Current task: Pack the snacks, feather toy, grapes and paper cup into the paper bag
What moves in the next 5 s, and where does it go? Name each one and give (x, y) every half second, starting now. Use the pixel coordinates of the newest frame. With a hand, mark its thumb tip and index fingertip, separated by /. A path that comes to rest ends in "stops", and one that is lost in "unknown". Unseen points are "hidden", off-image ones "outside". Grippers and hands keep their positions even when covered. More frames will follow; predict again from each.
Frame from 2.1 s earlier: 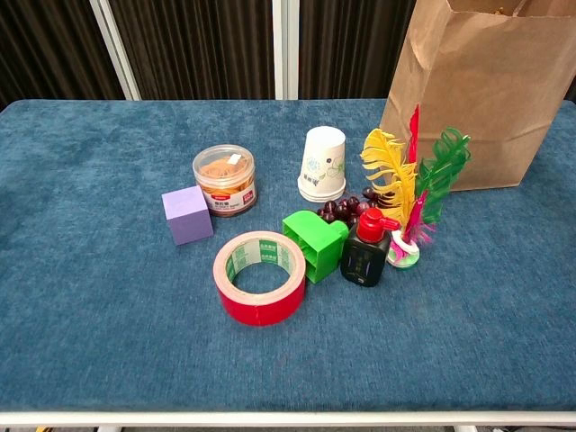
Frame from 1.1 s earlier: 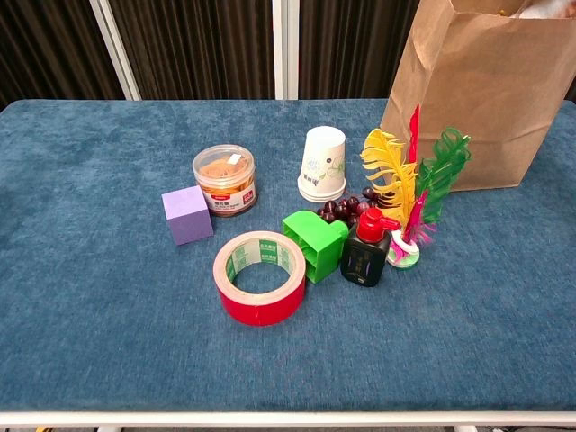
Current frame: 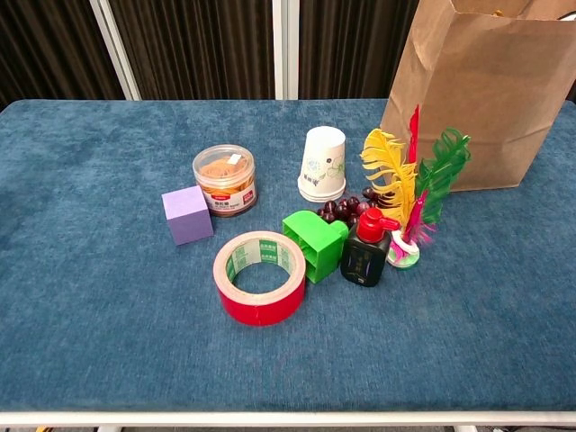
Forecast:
colorful feather shuttlecock toy: (414, 185) (414, 185) (414, 185) (414, 185) (414, 185) (414, 189) (419, 189) (435, 193) (429, 165) (368, 48) hidden
five-fingered robot hand: outside (434, 138)/(351, 56) (501, 175)/(434, 92) (464, 215)/(416, 95) (425, 205)/(376, 102) (428, 212)/(396, 145) (427, 173)/(442, 159) (436, 162)/(466, 134) (437, 131)/(464, 99) outside outside

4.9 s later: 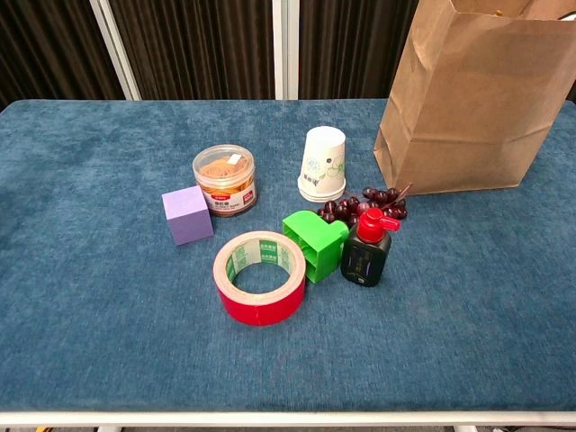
colorful feather shuttlecock toy: hidden hidden hidden hidden (515, 11) (480, 27) (480, 27) (480, 27) (480, 27) (475, 24) (480, 27)
five-fingered robot hand: outside outside outside outside outside outside (428, 50)/(387, 0) (462, 147)/(424, 104) (463, 220)/(414, 177) (419, 230)/(373, 185) (399, 238)/(353, 189)

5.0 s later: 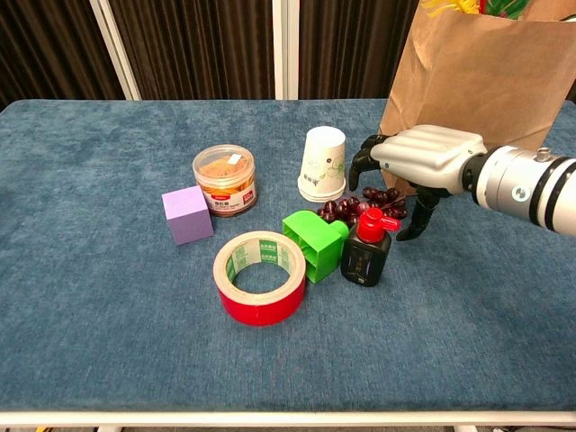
bunch of dark red grapes: (363, 208) (363, 208) (365, 206) (365, 184) (344, 112) (318, 22) hidden hidden hidden (542, 5) hidden
five-fingered robot hand: (399, 238)/(353, 189) (388, 242)/(349, 196) (388, 237)/(353, 199) (386, 204)/(352, 168) (369, 133)/(339, 106) outside outside outside outside outside outside

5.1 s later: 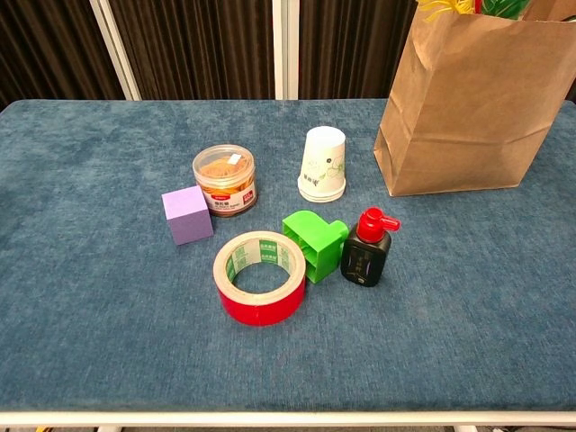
white paper cup: (322, 165) (322, 165) (322, 165) (322, 165) (322, 165) (322, 165) (322, 165) (323, 166) (318, 160) (265, 79) hidden
five-fingered robot hand: outside outside outside (333, 89)/(287, 34) (348, 127)/(303, 80) (351, 152)/(307, 104) (341, 170)/(301, 125) (339, 179)/(307, 141) (330, 171)/(303, 136) (280, 95)/(251, 41) outside

